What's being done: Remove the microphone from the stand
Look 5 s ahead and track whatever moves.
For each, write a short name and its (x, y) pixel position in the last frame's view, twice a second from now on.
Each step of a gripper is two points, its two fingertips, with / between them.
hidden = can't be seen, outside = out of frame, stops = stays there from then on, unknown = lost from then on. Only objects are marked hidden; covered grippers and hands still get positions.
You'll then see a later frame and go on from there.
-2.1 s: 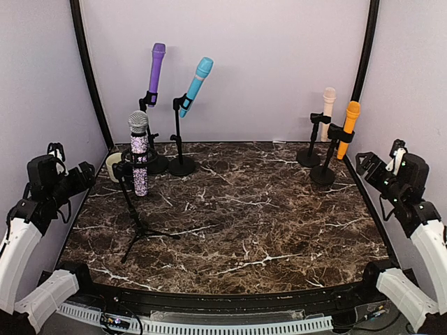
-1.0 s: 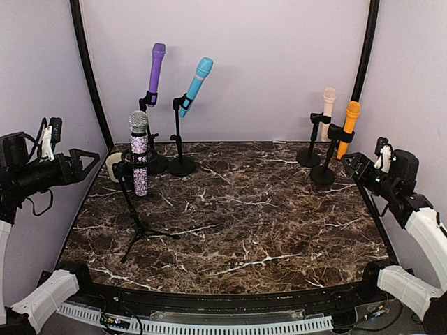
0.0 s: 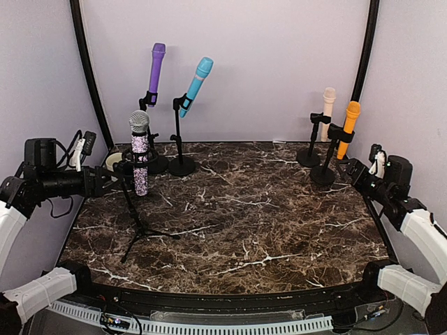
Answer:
glittery pink microphone with silver head: (140, 152) (140, 152) (140, 152) (140, 152) (139, 152) (139, 151) (151, 148) (195, 142) (212, 138) (223, 136) (223, 136)
black tripod stand with shock mount: (138, 204) (138, 204) (138, 204) (137, 204) (137, 204) (137, 204) (146, 201) (181, 192) (197, 187) (207, 183) (207, 183)
left gripper: (123, 179)/(117, 174) (124, 179)/(119, 175) (126, 180)/(120, 176) (128, 182)/(122, 178) (129, 185)/(124, 181) (128, 184)/(125, 182) (140, 180)/(137, 177) (177, 169)/(174, 167) (195, 167)/(191, 165) (204, 165)/(199, 161) (194, 162)/(186, 156)
right gripper: (336, 163)/(349, 159) (336, 164)/(348, 160) (335, 164)/(347, 160) (335, 164)/(347, 161) (335, 164)/(347, 161) (335, 164)/(347, 161) (332, 164)/(343, 161) (319, 166)/(330, 161) (314, 168)/(326, 163) (302, 173)/(312, 167) (272, 183)/(281, 177)

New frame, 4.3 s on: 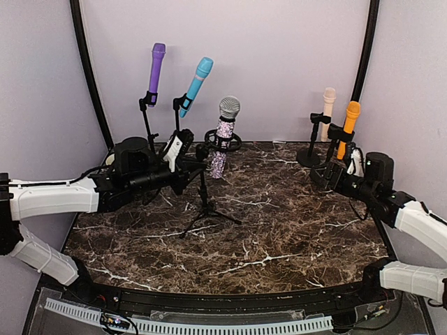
left gripper: (207, 166)/(203, 163) (197, 163)/(190, 158) (188, 160)/(177, 152) (177, 156)/(162, 146) (167, 149)/(152, 140) stops
right gripper: (312, 170)/(323, 164) (282, 180)/(292, 174) (252, 190)/(261, 184) (222, 199)/(230, 193) (202, 200)/(210, 193) (198, 197)/(206, 190) stops

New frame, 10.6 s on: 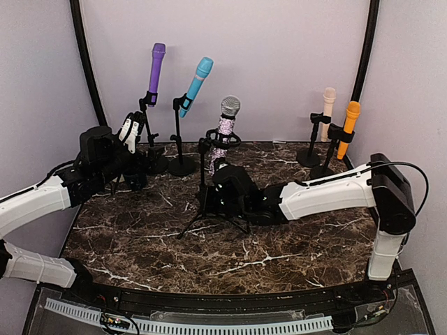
right gripper: (198, 195)/(205, 191) (197, 195)/(203, 192) (196, 194)/(203, 193) (196, 194)/(203, 193) (196, 193)/(203, 195) (194, 201)/(205, 199) (198, 211)/(207, 204) (197, 206)/(205, 199) (196, 200)/(204, 194) (195, 195)/(202, 189) (195, 195)/(201, 189)

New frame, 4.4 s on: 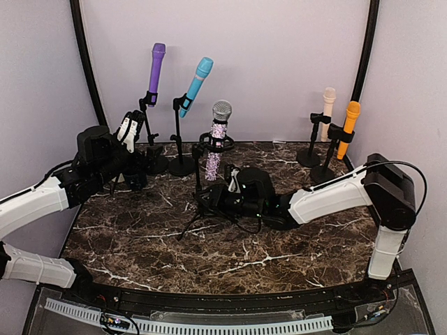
right gripper: (195, 195)/(203, 189) (195, 195)/(202, 189) (195, 194)/(201, 189) (195, 194)/(200, 190) (194, 193)/(200, 190) (193, 193)/(200, 192) (193, 193)/(200, 193) (192, 192)/(199, 194) (184, 204)/(198, 197) (199, 194)/(209, 187) (195, 197)/(204, 189)

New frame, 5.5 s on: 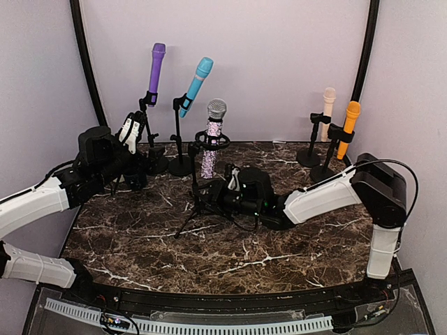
glittery pink microphone with silver head: (212, 137) (212, 137) (214, 137) (215, 136) (216, 136) (212, 146) (213, 151) (215, 158) (216, 173) (214, 181) (216, 186)
black tripod stand with shock mount: (199, 184) (199, 184) (200, 182) (201, 181) (201, 181) (198, 186) (199, 189) (199, 193) (199, 200) (199, 204) (200, 209)
right gripper: (193, 191)/(200, 185) (193, 191)/(198, 186) (194, 189)/(199, 185) (194, 188)/(200, 184) (194, 187)/(200, 184) (189, 192)/(195, 189) (188, 194)/(195, 192) (188, 196)/(195, 195) (187, 202)/(194, 201) (184, 207)/(192, 207) (175, 222)/(189, 216)

